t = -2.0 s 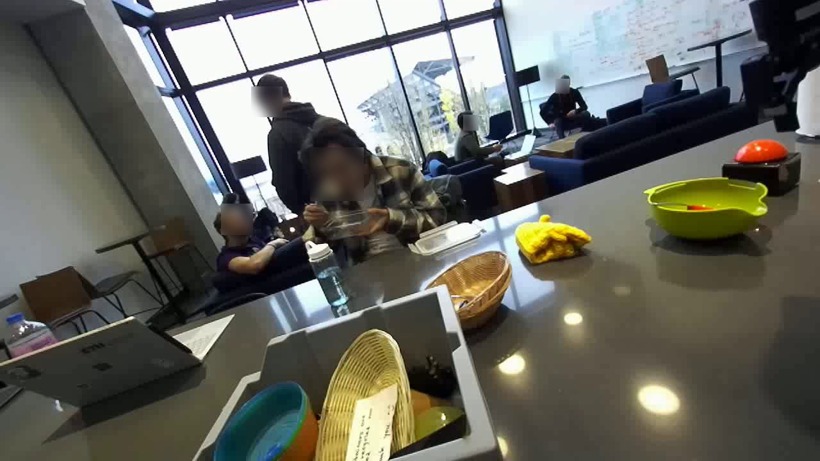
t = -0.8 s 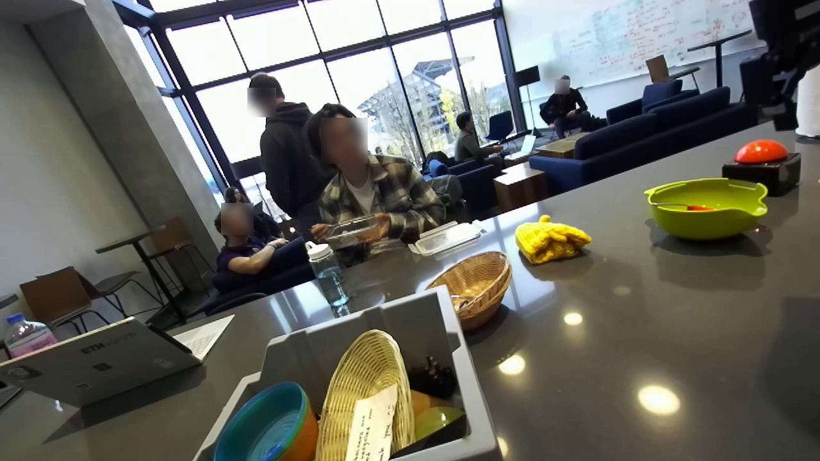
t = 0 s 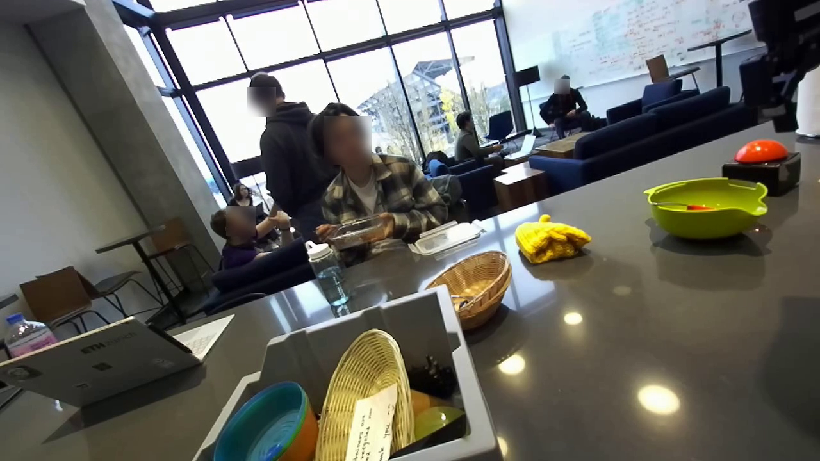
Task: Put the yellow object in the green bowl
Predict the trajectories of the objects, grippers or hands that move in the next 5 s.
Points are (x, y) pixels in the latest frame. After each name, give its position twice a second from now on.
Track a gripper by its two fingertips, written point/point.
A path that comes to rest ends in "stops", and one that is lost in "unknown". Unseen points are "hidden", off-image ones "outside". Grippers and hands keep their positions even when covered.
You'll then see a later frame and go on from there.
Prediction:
robot gripper: (782, 131)/(819, 120) (762, 123)/(813, 111) (674, 147)/(721, 132) (624, 188)/(661, 165) (597, 205)/(630, 181) (582, 207)/(616, 186) (584, 224)/(617, 203) (572, 225)/(605, 207) (560, 226)/(593, 211) (554, 227)/(587, 213) (555, 228)/(588, 215)

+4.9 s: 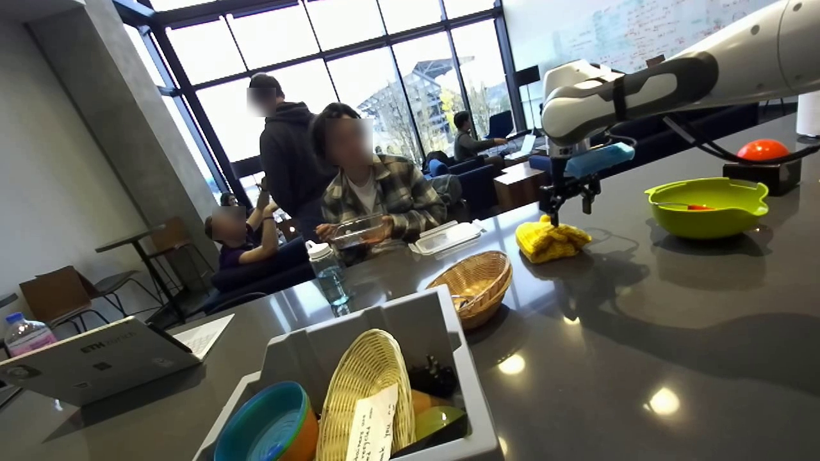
yellow knitted cloth: (551, 241) (551, 242) (555, 241) (557, 239) (554, 234) (552, 227) (561, 209) (581, 171) (601, 133) (640, 134) (679, 136)
robot gripper: (555, 227)/(588, 214) (557, 231)/(588, 219) (571, 236)/(586, 230) (578, 236)/(582, 233) (566, 218)/(571, 216) (554, 194)/(559, 193) (549, 149)/(554, 148) (572, 106)/(577, 105) (596, 63)/(601, 61) (632, 65)/(637, 64) (669, 68)/(674, 67)

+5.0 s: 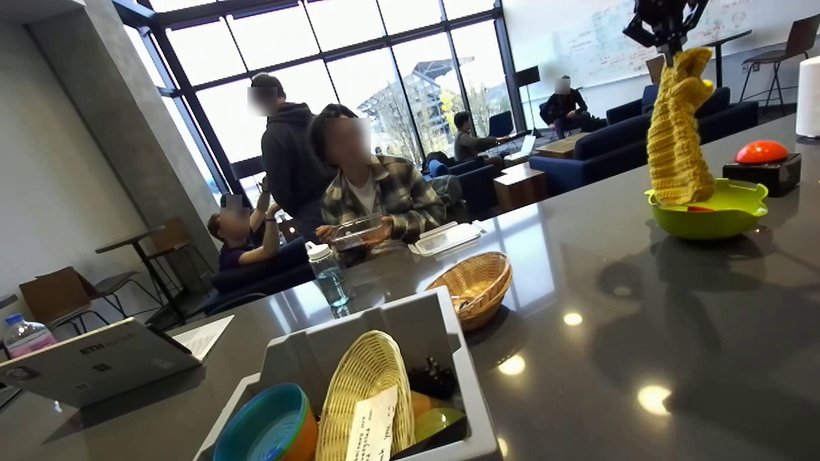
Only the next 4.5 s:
yellow knitted cloth: (679, 136) (693, 136) (716, 124) (706, 127) (707, 195) stops
robot gripper: (669, 68)/(674, 67) (686, 70)/(692, 69) (709, 61)/(716, 60) (701, 62)/(711, 60) (687, 63)/(707, 56) (662, 65)/(711, 51) (630, 65)/(689, 47) (635, 58)/(697, 39) (643, 53)/(708, 34) (646, 53)/(711, 33)

